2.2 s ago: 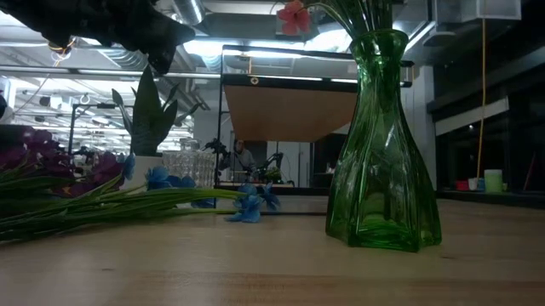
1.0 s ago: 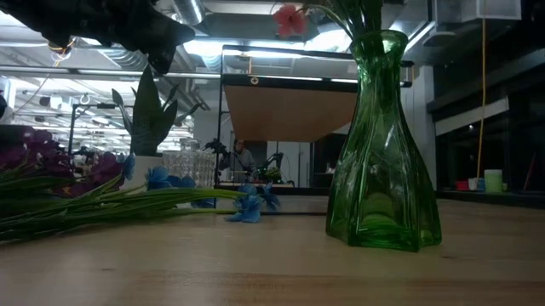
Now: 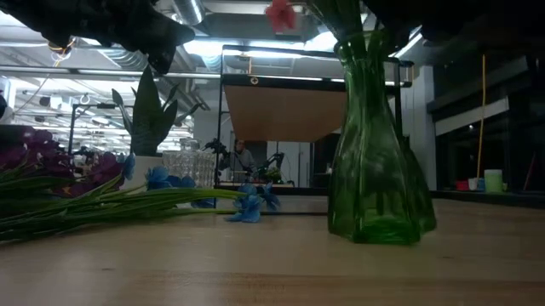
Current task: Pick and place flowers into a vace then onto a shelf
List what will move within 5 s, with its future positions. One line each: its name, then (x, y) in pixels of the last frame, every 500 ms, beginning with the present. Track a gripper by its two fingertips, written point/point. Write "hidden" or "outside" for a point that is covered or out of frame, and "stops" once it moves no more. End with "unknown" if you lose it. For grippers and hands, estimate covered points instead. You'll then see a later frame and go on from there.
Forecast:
green glass vase: (373, 148) (407, 146) (418, 145) (419, 145) (416, 149) (414, 150) stops
red flower bunch: (337, 9) (376, 4) (376, 3) (377, 3) (383, 5) stops
robot's right gripper: outside outside outside outside outside outside outside outside outside/(438, 37) (396, 61)/(383, 95) (358, 72)/(352, 97)

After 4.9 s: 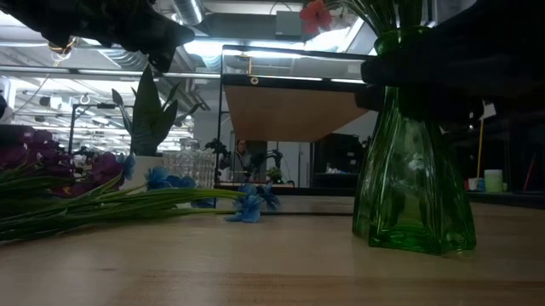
green glass vase: (411, 151) (411, 151) (397, 77) (383, 3) (369, 5) (354, 7) (333, 24) (300, 62) (290, 88) (288, 93) (286, 95)
red flower bunch: (380, 8) (380, 8) hidden hidden hidden hidden hidden (300, 5) (286, 24) (284, 29) (281, 33)
robot's left gripper: (192, 36)/(192, 35) (192, 36)/(192, 36) (192, 36)/(192, 35) (192, 36)/(192, 36) (192, 36)/(192, 36) (194, 37)/(194, 37) (203, 55)/(203, 55) stops
robot's right gripper: (355, 76)/(350, 100) (371, 68)/(366, 86) outside/(359, 4) outside outside outside outside (291, 21)/(288, 26) (282, 66)/(281, 70) (280, 70)/(280, 73) (277, 77)/(276, 80)

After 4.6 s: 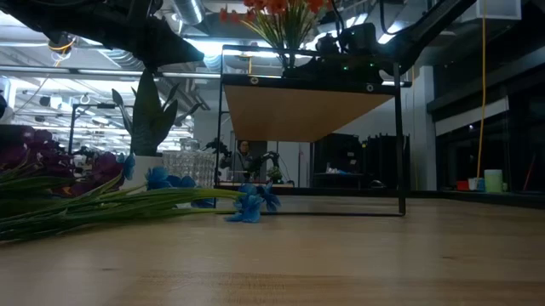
robot's left gripper: (202, 56)/(202, 56) (202, 56)/(202, 56) (202, 56)/(202, 56) (202, 56)/(202, 56) (202, 57)/(202, 57) (202, 56)/(202, 56) (196, 67)/(196, 67) (204, 56)/(204, 56) (167, 52)/(167, 52) (107, 74)/(108, 74) (51, 94)/(74, 96)
robot's right gripper: (280, 70)/(280, 73) (276, 77)/(276, 80) (277, 79)/(275, 86) (277, 77)/(276, 85) (284, 77)/(282, 85) (301, 72)/(299, 79) (327, 76)/(326, 76) (359, 44)/(359, 44) (367, 71)/(367, 72) (367, 72)/(366, 72) (365, 58)/(364, 58)

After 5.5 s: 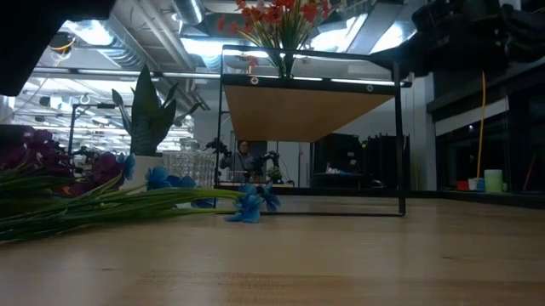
purple flower bunch: (30, 176) (30, 176) (30, 176) (30, 176) (33, 176) (50, 169) (59, 124) (90, 79) (126, 33) (149, 14) (157, 21)
blue flower bunch: (132, 204) (132, 204) (132, 204) (132, 204) (134, 204) (144, 206) stops
robot's left gripper: outside/(4, 96) outside/(9, 145) outside outside outside outside outside (44, 80)/(47, 79) (119, 44)/(121, 44) (148, 25)/(150, 24) (142, 61)/(143, 60)
robot's right gripper: (365, 55)/(364, 55) (364, 46)/(364, 46) (364, 39)/(364, 39) stops

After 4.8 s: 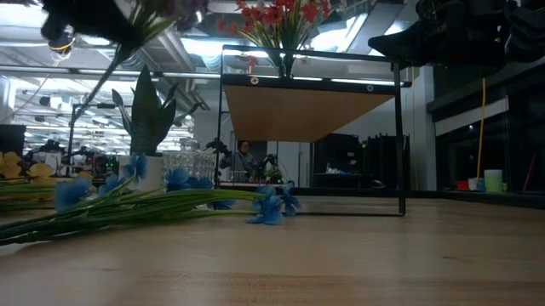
purple flower bunch: (149, 24) (168, 17) (183, 14) (199, 24) (211, 44) (213, 54) (213, 67) (213, 80) (218, 84) (226, 83) (227, 82)
robot's left gripper: (140, 44)/(141, 43) (167, 29)/(167, 28) (205, 6)/(205, 4) (206, 30)/(206, 29) (215, 54)/(215, 53) (217, 72)/(217, 72) (209, 93)/(209, 93) (205, 95)/(207, 92) (202, 99)/(207, 93) (190, 74)/(194, 66) (182, 51)/(183, 49)

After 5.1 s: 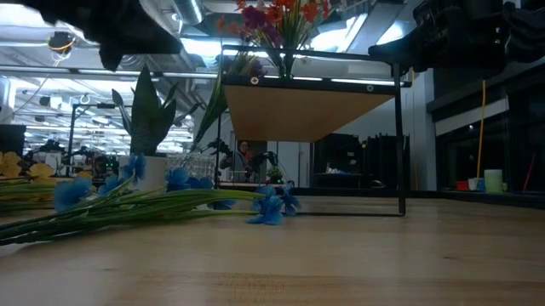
blue flower bunch: (147, 206) (147, 206) (147, 206) (147, 206) (147, 206) (147, 206) (147, 206) (148, 205) (152, 204) (133, 159) (115, 66)
robot's left gripper: (181, 49)/(181, 48) (171, 55)/(171, 55) (145, 54)/(145, 54) (70, 115)/(71, 115) (39, 171)/(62, 169) (38, 231)/(70, 242) (55, 239)/(85, 252) (76, 238)/(107, 249) (68, 250)/(70, 251) (29, 159)/(30, 159) outside

